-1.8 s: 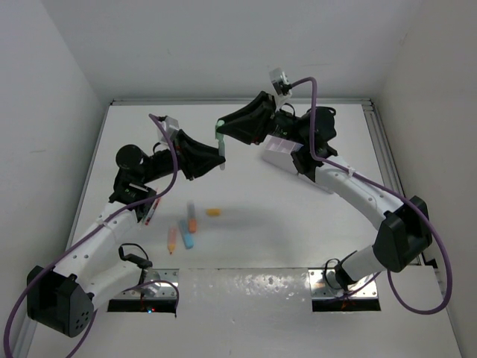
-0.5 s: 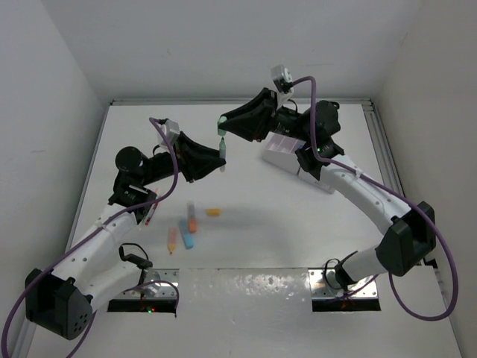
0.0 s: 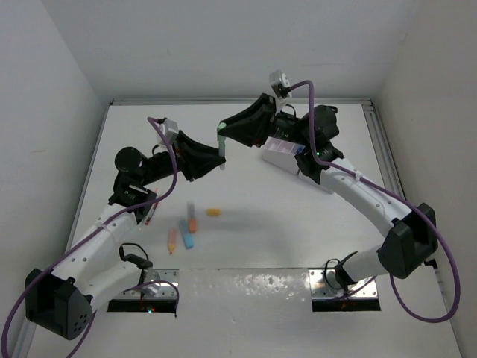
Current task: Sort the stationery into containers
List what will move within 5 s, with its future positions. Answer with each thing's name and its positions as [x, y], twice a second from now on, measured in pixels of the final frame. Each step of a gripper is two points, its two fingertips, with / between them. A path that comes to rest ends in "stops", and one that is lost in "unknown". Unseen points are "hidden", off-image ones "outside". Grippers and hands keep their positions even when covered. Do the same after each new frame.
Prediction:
green highlighter: [222, 153] [222, 154] [226, 160] [227, 164] [227, 167] [227, 170] [226, 170] [226, 171] [223, 166] [220, 157] [219, 153]
green highlighter cap: [221, 132] [221, 135] [227, 142] [227, 147] [224, 150] [222, 153] [222, 152] [221, 153] [218, 151] [213, 145] [213, 144]
robot's left gripper: [222, 152]/[223, 155] [221, 152]/[223, 156] [227, 158]/[227, 162] [228, 161]/[228, 165] [228, 164]/[228, 167] [228, 165]/[228, 169] [226, 165]/[226, 169] [226, 165]/[225, 168] [226, 164]/[226, 168] [219, 148]/[219, 152] [218, 149]/[219, 154]
robot's right gripper: [219, 127]/[219, 124] [218, 131]/[218, 128] [224, 140]/[224, 136] [221, 146]/[221, 142] [220, 151]/[220, 147] [216, 153]/[216, 150] [218, 154]/[218, 150] [218, 155]/[219, 151] [216, 156]/[217, 152] [221, 174]/[224, 158] [230, 171]/[234, 150]

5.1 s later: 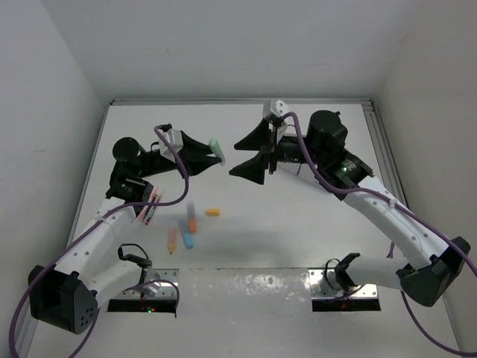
green highlighter: [219, 154] [220, 157] [220, 159] [227, 158] hidden hidden hidden hidden [326, 166] stops
green highlighter cap: [215, 146] [216, 148] [216, 146] [223, 143] hidden hidden hidden hidden [330, 160] stops
robot's left gripper: [219, 151]/[220, 155] [220, 156]/[221, 160] [221, 156]/[222, 161] [210, 135]/[223, 161] [184, 140]/[206, 153] [177, 142]/[202, 153] [175, 141]/[200, 152] [173, 144]/[198, 154] [175, 177]/[184, 179] [169, 185]/[175, 192] [173, 223]/[168, 233]
robot's right gripper: [229, 168]/[233, 147] [211, 164]/[214, 149] [209, 153]/[211, 147] [244, 135]/[247, 132] [343, 135]/[348, 138] [339, 138]/[344, 141] [334, 142]/[339, 145] [327, 137]/[343, 144] [271, 154]/[284, 151] [237, 204]/[249, 194] [243, 213]/[254, 203]

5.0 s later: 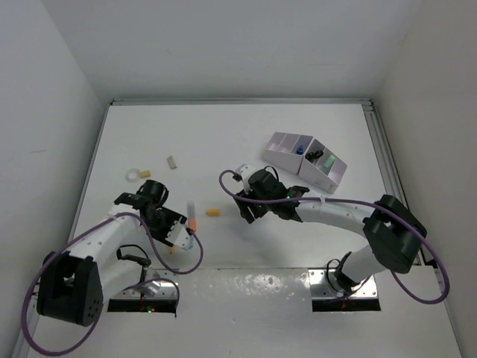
yellow-orange highlighter: [171, 239] [171, 239] hidden hidden hidden hidden hidden hidden [148, 165] stops
yellow-orange highlighter cap: [213, 212] [213, 212] [213, 212] [213, 212] [213, 212] [213, 212] [213, 212] [213, 212] [213, 212] hidden [241, 204]
robot's left gripper: [173, 223]/[168, 233] [173, 228]/[167, 237] [173, 230]/[167, 238] [177, 231]/[169, 239] [177, 234]/[174, 237] [183, 227]/[180, 230] [181, 201]/[182, 205] [147, 170]/[152, 171] stops
robot's right gripper: [243, 213]/[254, 203] [252, 216]/[264, 207] [252, 217]/[264, 208] [251, 221]/[263, 212] [253, 222]/[265, 213] [249, 214]/[262, 207] [234, 180]/[244, 187] [211, 200]/[218, 208] [213, 209]/[219, 217] [219, 206]/[225, 214] [219, 192]/[225, 196]

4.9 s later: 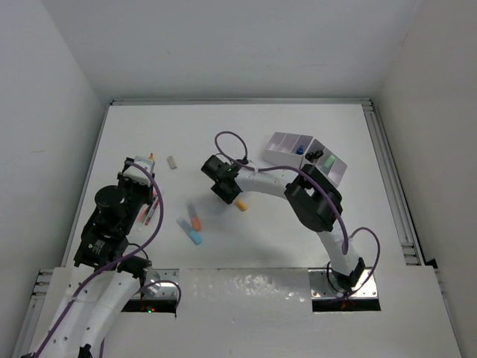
yellow-orange highlighter: [150, 166] [150, 166] [151, 165] [151, 164] [151, 164] [152, 164] [152, 164] [151, 164] [152, 165] [175, 167] [196, 167]
yellow-orange highlighter cap: [241, 204] [241, 204] [241, 204] [241, 205] [238, 208] [237, 215] [237, 221] [237, 221] [235, 220] [227, 177] [213, 144]
robot's left gripper: [146, 170]/[151, 172] [147, 170]/[152, 171] [147, 170]/[152, 171] [148, 170]/[153, 171] [147, 169]/[152, 170] [147, 169]/[152, 170] [148, 169]/[153, 171] [148, 169]/[152, 171] [148, 169]/[152, 171] [176, 173]/[179, 175] [199, 172]/[202, 174]
robot's right gripper: [220, 192]/[225, 197] [230, 196]/[245, 191] [242, 207]/[250, 200] [238, 202]/[243, 198] [237, 203]/[238, 203] [246, 218]/[246, 218] [240, 195]/[252, 199] [239, 210]/[247, 217] [237, 218]/[238, 219] [234, 178]/[236, 179] [212, 130]/[215, 130]

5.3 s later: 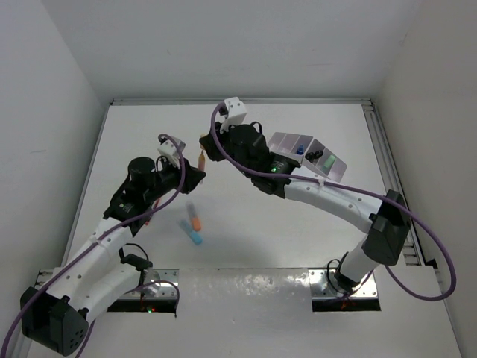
yellow-orange highlighter: [202, 166] [201, 163] [200, 163] [201, 164] [201, 166] [198, 168] [196, 169] [195, 170] hidden [199, 173] [243, 184]
yellow-orange highlighter cap: [203, 141] [201, 143] [201, 146] [201, 150] [202, 153] [199, 156] [196, 157] [195, 158] [192, 160] [200, 161] [244, 172]
robot's left gripper: [200, 170]/[203, 171] [199, 166]/[203, 168] [197, 164]/[201, 165] [200, 163]/[203, 165] [198, 167]/[201, 169] [195, 170]/[199, 172] [193, 169]/[197, 171] [191, 169]/[195, 171] [191, 171]/[194, 173] [196, 171]/[199, 174] [189, 139]/[204, 157]
robot's right gripper: [204, 137]/[206, 136] [201, 139]/[204, 138] [199, 144]/[202, 143] [203, 148]/[205, 147] [201, 155]/[203, 154] [197, 159]/[200, 158] [196, 161]/[198, 159] [194, 161]/[197, 160] [191, 164]/[194, 162] [200, 160]/[202, 159] [239, 178]/[242, 177]

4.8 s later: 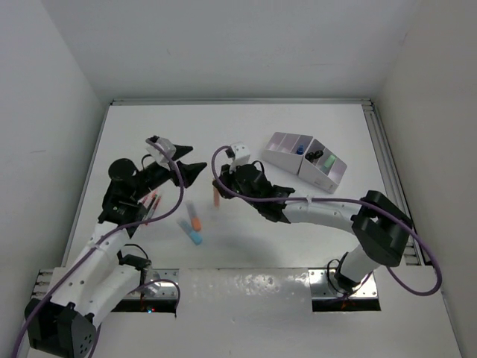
yellow-orange highlighter: [216, 198] [277, 168] [320, 160] [327, 165] [322, 164] stops
yellow-orange highlighter cap: [216, 184] [281, 157] hidden hidden hidden [326, 155] stops
blue highlighter: [189, 231] [189, 231] [189, 231] [189, 231] [189, 231] [189, 231] [189, 231] hidden hidden [197, 189] [206, 167]
robot's left gripper: [193, 148]/[204, 161] [186, 139]/[201, 155] [173, 154]/[191, 163] [172, 157]/[190, 166] [171, 158]/[189, 167] [179, 175]/[189, 186] [191, 214]/[185, 230] [192, 227]/[185, 237] [188, 232]/[185, 236] [188, 219]/[186, 223] [206, 163]/[209, 167]
robot's right gripper: [217, 179]/[219, 178] [269, 150]/[272, 150] [350, 139]/[352, 141] [340, 141]/[343, 142] [327, 145]/[342, 150] [284, 153]/[295, 152] [257, 189]/[268, 185] [264, 190]/[275, 186] [268, 190]/[280, 186] [267, 189]/[280, 185] [226, 168]/[242, 162]

